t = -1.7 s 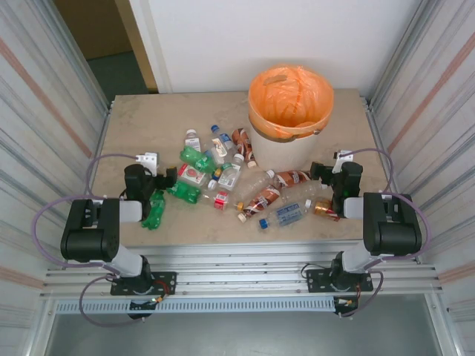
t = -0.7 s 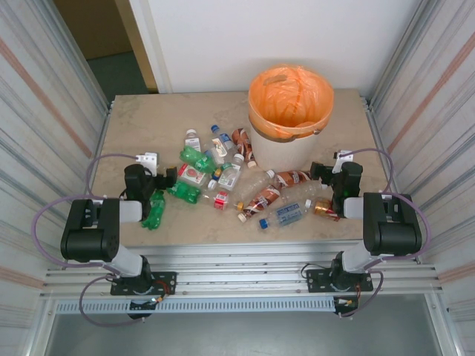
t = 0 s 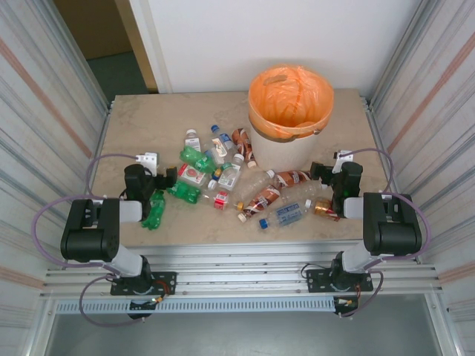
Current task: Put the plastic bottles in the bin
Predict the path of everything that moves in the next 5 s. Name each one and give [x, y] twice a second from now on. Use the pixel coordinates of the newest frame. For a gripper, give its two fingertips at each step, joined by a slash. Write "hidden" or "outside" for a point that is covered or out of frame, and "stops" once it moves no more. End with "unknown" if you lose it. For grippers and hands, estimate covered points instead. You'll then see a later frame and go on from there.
clear bottle with blue label: hidden hidden [146, 177] [146, 177] [146, 176] [144, 174] [141, 161] [147, 147] [161, 135] [180, 126] [186, 123]
robot's left gripper: [147, 164]/[172, 167] [146, 162]/[171, 165] [133, 140]/[160, 142] [136, 164]/[160, 169] [135, 173]/[156, 176] [138, 172]/[154, 173] [138, 164]/[150, 165] [149, 138]/[161, 138] [159, 130]/[168, 128] [182, 123]/[187, 119] [189, 122]/[193, 119]
robot's right gripper: [317, 162]/[341, 164] [326, 155]/[350, 159] [338, 155]/[363, 165] [346, 159]/[369, 173] [341, 160]/[367, 173] [337, 159]/[363, 171] [341, 164]/[367, 177] [329, 164]/[355, 176] [285, 146]/[311, 148] [207, 157]/[225, 150] [186, 156]/[195, 151]

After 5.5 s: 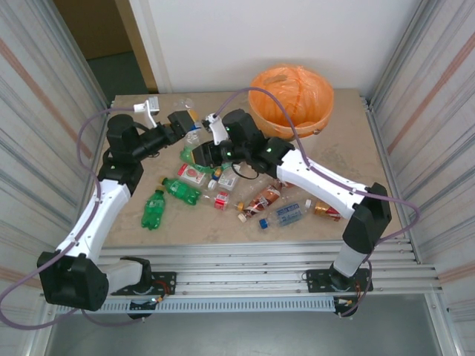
clear bottle with blue label: [189, 123] [249, 85] [289, 78] [283, 84] hidden hidden hidden hidden hidden hidden hidden
green plastic bottle: [154, 209] [154, 209] [154, 209] [154, 209] [154, 209] [154, 209] [154, 209] [152, 208] [148, 207] [145, 196] [168, 161]
robot's left gripper: [186, 123]/[196, 116] [156, 123]/[176, 122] [153, 137]/[177, 134] [147, 149]/[172, 144] [145, 177]/[171, 173] [141, 195]/[167, 190] [141, 209]/[166, 202] [143, 213]/[166, 207] [144, 212]/[159, 207] [139, 202]/[155, 196] [160, 165]/[176, 162]
robot's right gripper: [194, 153]/[198, 151] [248, 117]/[254, 116] [281, 106]/[287, 107] [279, 110]/[287, 110] [281, 108]/[294, 110] [286, 103]/[310, 105] [302, 105]/[333, 107] [308, 102]/[339, 104] [307, 103]/[338, 105] [304, 108]/[334, 111] [300, 111]/[329, 112]

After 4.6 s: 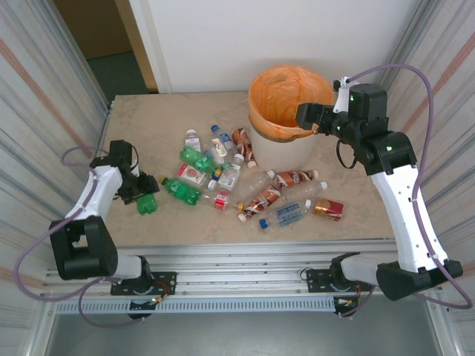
green plastic bottle: [144, 193] [174, 153] [211, 140] [240, 129] [248, 126] [276, 107] [294, 97] [298, 103] [301, 109] hidden hidden
robot's left gripper: [139, 198]/[154, 192] [171, 155]/[186, 154] [225, 128]/[239, 136] [240, 127]/[251, 138] [242, 128]/[253, 138] [216, 122]/[238, 139] [181, 128]/[209, 140] [161, 141]/[191, 144] [155, 151]/[184, 152] [145, 162]/[174, 159] [143, 169]/[171, 164]
robot's right gripper: [303, 109]/[333, 112] [299, 112]/[328, 113] [268, 112]/[290, 109] [238, 107]/[254, 102] [235, 103]/[242, 101] [262, 81]/[269, 80] [317, 46]/[326, 47] [311, 69]/[319, 71] [304, 87]/[311, 88] [295, 91]/[310, 92] [296, 84]/[314, 86]

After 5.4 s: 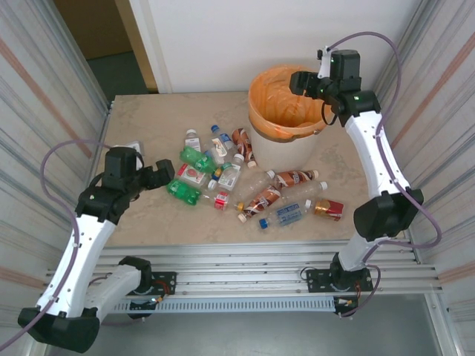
green plastic bottle: [181, 191] [181, 191] [181, 191] [181, 191] [178, 194] [173, 197] [167, 189] [171, 168] [193, 152] [218, 143] [224, 142]
robot's left gripper: [140, 174]/[168, 167] [148, 193]/[173, 183] [163, 199]/[184, 186] [170, 198]/[189, 184] [173, 201]/[190, 189] [172, 204]/[183, 195] [165, 197]/[176, 190] [163, 175]/[176, 170] [194, 152]/[206, 156] [220, 143]/[230, 151] [225, 142]/[234, 151]
robot's right gripper: [296, 79]/[319, 81] [299, 83]/[328, 84] [291, 115]/[321, 114] [292, 120]/[323, 120] [290, 124]/[320, 124] [285, 124]/[315, 124] [282, 124]/[312, 124] [275, 123]/[304, 124] [268, 119]/[295, 120] [253, 111]/[274, 111] [224, 110]/[235, 108]

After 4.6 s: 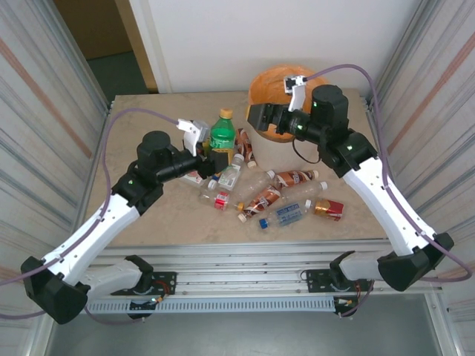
green plastic bottle: [223, 142] [224, 142] [226, 140] [246, 124] [281, 98] [301, 93] hidden hidden hidden hidden hidden
robot's left gripper: [222, 143]/[232, 152] [225, 142]/[235, 151] [226, 143]/[236, 152] [201, 137]/[222, 154] [187, 149]/[210, 162] [181, 153]/[206, 164] [179, 157]/[205, 165] [177, 161]/[204, 167] [174, 160]/[200, 164] stops
robot's right gripper: [248, 109]/[266, 108] [222, 111]/[232, 109] [220, 116]/[226, 114] [236, 98]/[242, 96] [299, 61]/[307, 62] [305, 66]/[314, 67] [298, 89]/[308, 89] [291, 95]/[313, 95] [307, 104]/[337, 109] [325, 165]/[353, 179] [324, 196]/[344, 217]

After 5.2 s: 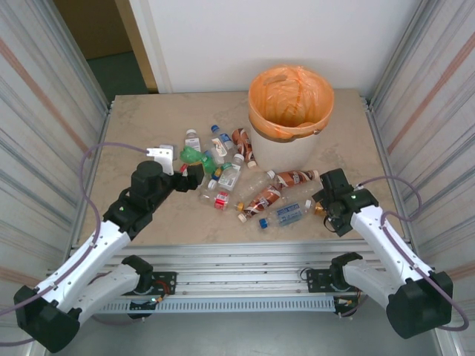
bottle with red and gold label: [327, 208] [327, 208] [327, 208] [332, 207] [336, 203] [341, 194] [351, 160] [344, 105] [296, 73] hidden hidden
robot's right gripper: [321, 200]/[338, 223] [321, 200]/[334, 224] [321, 198]/[332, 222] [329, 200]/[337, 222] [333, 197]/[339, 211] [337, 187]/[344, 199] [349, 156]/[358, 169] [340, 95]/[352, 104] [282, 68]/[295, 71] [266, 88]/[280, 89] [261, 92]/[281, 95]

